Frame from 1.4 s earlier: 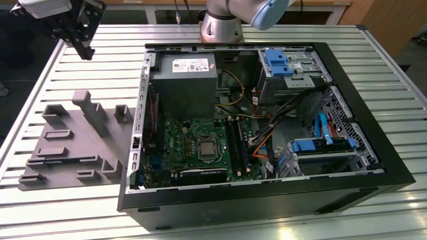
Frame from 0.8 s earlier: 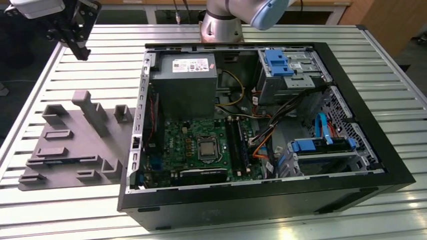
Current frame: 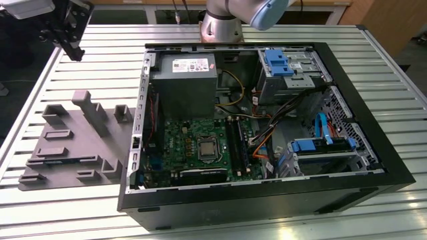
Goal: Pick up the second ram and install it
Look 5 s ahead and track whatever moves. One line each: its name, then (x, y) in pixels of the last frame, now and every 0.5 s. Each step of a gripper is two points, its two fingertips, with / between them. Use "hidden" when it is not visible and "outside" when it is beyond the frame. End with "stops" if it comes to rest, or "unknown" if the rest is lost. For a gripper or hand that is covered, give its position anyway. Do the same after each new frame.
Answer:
gripper: (80, 59)/(80, 59) (76, 59)/(76, 59) (72, 60)/(72, 60) (68, 60)/(68, 60) (63, 61)/(63, 61) (58, 61)/(58, 61) (53, 61)/(53, 61) (49, 62)/(48, 62) (44, 62)/(44, 62) (40, 63)/(40, 63) (39, 64)/(39, 64)

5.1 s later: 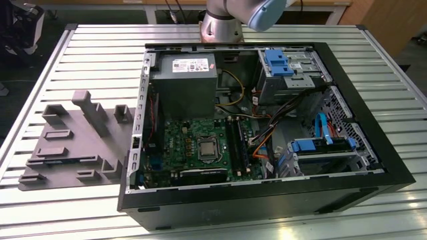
gripper: (39, 65)/(39, 65) (39, 67)/(38, 67) (38, 69)/(38, 69) (37, 72)/(37, 72) (36, 74)/(36, 74) (36, 77)/(35, 77) (35, 80)/(35, 80) (35, 82)/(34, 82) (35, 84)/(34, 84) (35, 87)/(34, 87) (35, 89)/(34, 89)

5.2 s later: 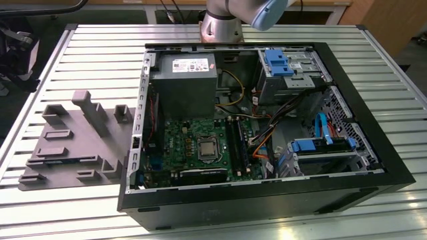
gripper: (34, 89)/(34, 89) (34, 92)/(34, 92) (34, 94)/(34, 94) (33, 95)/(33, 95) (32, 96)/(32, 96) (31, 97)/(31, 97) (30, 99)/(30, 99) (29, 100)/(29, 100) (29, 100)/(28, 100) stops

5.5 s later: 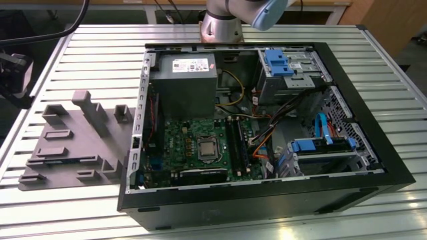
gripper: (29, 106)/(29, 106) (29, 108)/(29, 108) (30, 111)/(30, 111) (30, 112)/(30, 112) stops

